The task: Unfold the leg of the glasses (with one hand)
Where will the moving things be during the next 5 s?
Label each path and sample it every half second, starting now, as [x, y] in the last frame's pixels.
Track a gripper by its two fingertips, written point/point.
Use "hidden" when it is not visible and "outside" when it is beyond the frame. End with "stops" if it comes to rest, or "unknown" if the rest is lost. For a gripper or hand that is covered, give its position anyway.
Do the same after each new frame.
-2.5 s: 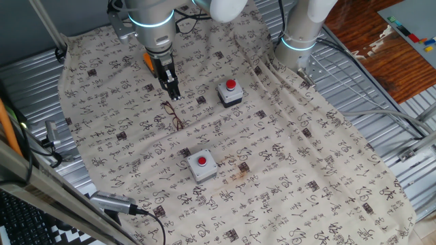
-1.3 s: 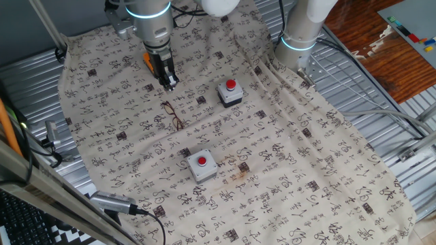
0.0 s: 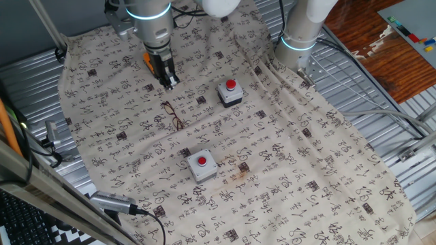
gripper: [169, 91]/[169, 91] [171, 91]/[171, 91] [171, 94]/[171, 94] [172, 95]/[172, 95] [173, 98]/[173, 98] [174, 98]/[174, 98] [174, 98]/[174, 98] [175, 97]/[175, 97] [175, 97]/[175, 97] [174, 102]/[169, 102] [169, 108]/[163, 108]

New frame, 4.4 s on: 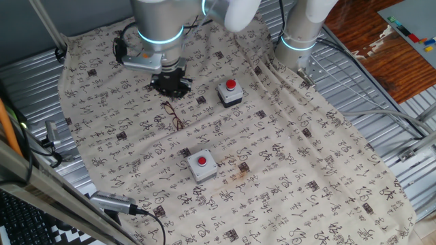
gripper: [175, 101]/[172, 101] [170, 106]/[164, 106] [170, 107]/[164, 107] [169, 108]/[164, 107] [169, 107]/[164, 107] [172, 109]/[167, 108] [179, 112]/[174, 111] [179, 112]/[174, 111] [178, 114]/[173, 113] stops

